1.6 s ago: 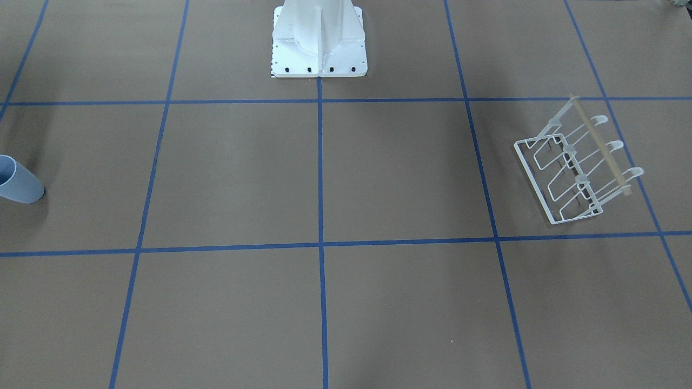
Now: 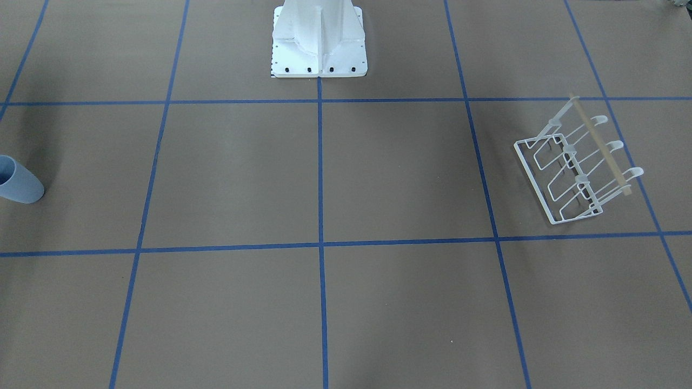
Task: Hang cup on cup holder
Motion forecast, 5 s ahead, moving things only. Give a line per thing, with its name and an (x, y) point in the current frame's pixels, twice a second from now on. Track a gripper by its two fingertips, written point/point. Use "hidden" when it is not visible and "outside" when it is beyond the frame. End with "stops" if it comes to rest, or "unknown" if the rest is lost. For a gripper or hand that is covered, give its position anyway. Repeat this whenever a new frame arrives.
light blue cup: (18, 179) (18, 179) (18, 179) (19, 180) (23, 179) (34, 173) (46, 167) (62, 150) (84, 116) (105, 75) (150, 43)
robot's left gripper: outside outside outside outside outside outside outside/(660, 146) (602, 165)/(560, 137) (514, 135)/(485, 102) (452, 102)/(430, 66) (409, 71)/(395, 32)
robot's right gripper: outside outside outside outside outside outside (3, 184)/(0, 186) (22, 161)/(20, 163) (42, 124)/(40, 126) (64, 84)/(63, 87) (121, 48)/(121, 51)

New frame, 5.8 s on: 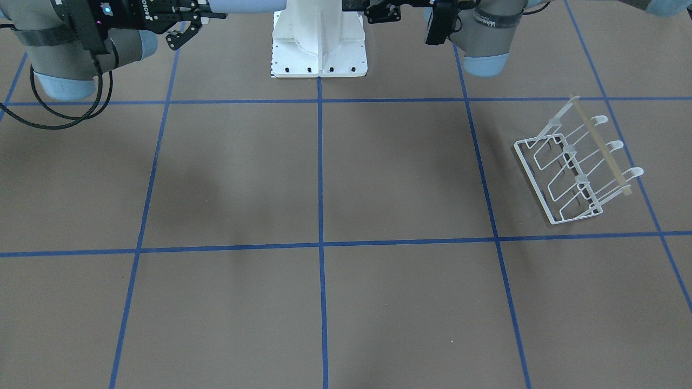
light blue cup: (248, 1) (279, 2) (291, 1) (302, 0) (308, 1) (310, 1) (310, 1) (311, 1) (314, 0) (317, 0) (333, 14)
robot's left gripper: (341, 6)/outside (333, 1)/outside (333, 16)/outside (333, 18)/outside (330, 17)/outside (329, 14)/outside (328, 13)/outside (327, 11)/outside (330, 10)/outside (333, 8)/outside (343, 26)/outside
robot's right gripper: (227, 11)/(228, 14) (262, 15)/(263, 18) (272, 10)/(272, 12) (284, 11)/(284, 14) (292, 11)/(292, 13) (293, 14)/(293, 16) (292, 14)/(293, 17) (294, 1)/(295, 22) outside/(272, 50) (215, 64)/(206, 108) (114, 151)/(90, 178)

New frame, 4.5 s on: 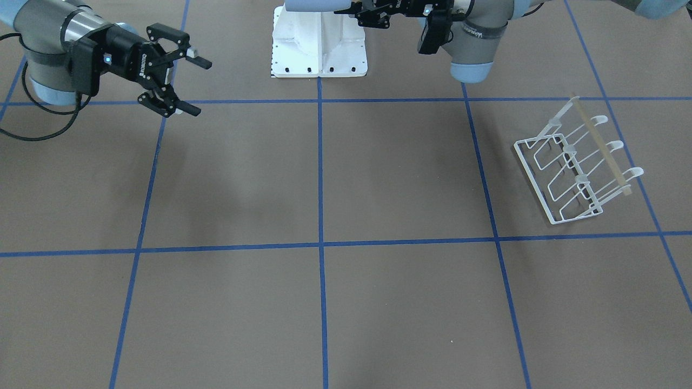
light blue cup: (317, 0) (334, 16) (352, 31) (370, 47) (426, 59) (487, 70) (533, 81) (564, 118) (589, 150) (599, 168) (593, 172)
robot's left gripper: (333, 8)/outside (344, 29)/outside (354, 53)/(343, 22) (394, 51)/(369, 24) (473, 60)/(439, 44) (524, 65)/(488, 55) (562, 74)/(524, 67) (598, 103)/(560, 95) (622, 148)/(583, 141) (632, 166)/(594, 158) (623, 173)/(589, 165)
robot's right gripper: (209, 72)/(198, 115) (101, 157)/(77, 182) outside outside outside outside outside stops

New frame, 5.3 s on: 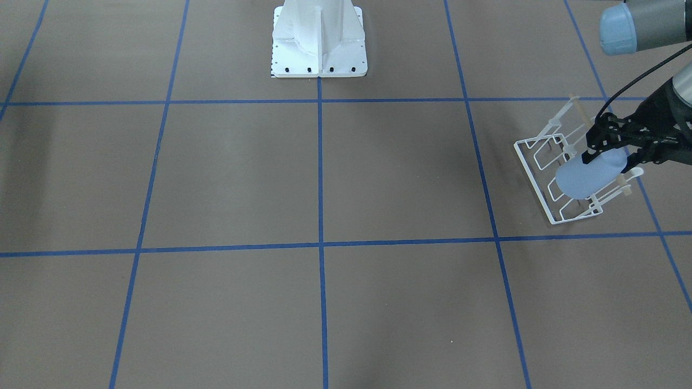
light blue cup: (590, 174) (596, 176) (602, 177) (596, 182) (589, 186) (581, 191) (574, 195) stops
robot's left gripper: (619, 170)/(586, 162) (622, 169)/(588, 160) (632, 172)/(598, 165) (626, 172)/(592, 166) (616, 181)/(583, 175) (604, 193)/(573, 187) (603, 197)/(570, 190) (613, 196)/(570, 186) outside/(646, 178) outside outside

